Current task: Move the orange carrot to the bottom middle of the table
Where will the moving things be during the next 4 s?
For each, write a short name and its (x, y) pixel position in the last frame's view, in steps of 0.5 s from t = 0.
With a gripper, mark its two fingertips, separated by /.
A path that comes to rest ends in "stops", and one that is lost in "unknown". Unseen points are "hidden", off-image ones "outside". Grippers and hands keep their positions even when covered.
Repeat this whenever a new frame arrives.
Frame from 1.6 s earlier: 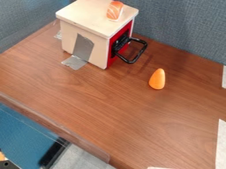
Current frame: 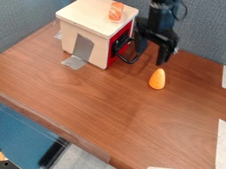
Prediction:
orange toy carrot: (157, 80) (157, 80) (157, 80) (159, 81) (163, 79) (147, 89) (122, 101) (109, 99) (107, 95)
black robot gripper: (140, 52)/(159, 65) (151, 66)/(170, 80) (150, 70)/(166, 84) (151, 76)/(163, 86) (154, 74)/(167, 86) (138, 84)/(149, 96) (114, 94)/(123, 108) (101, 92)/(108, 106) (99, 89)/(106, 102)

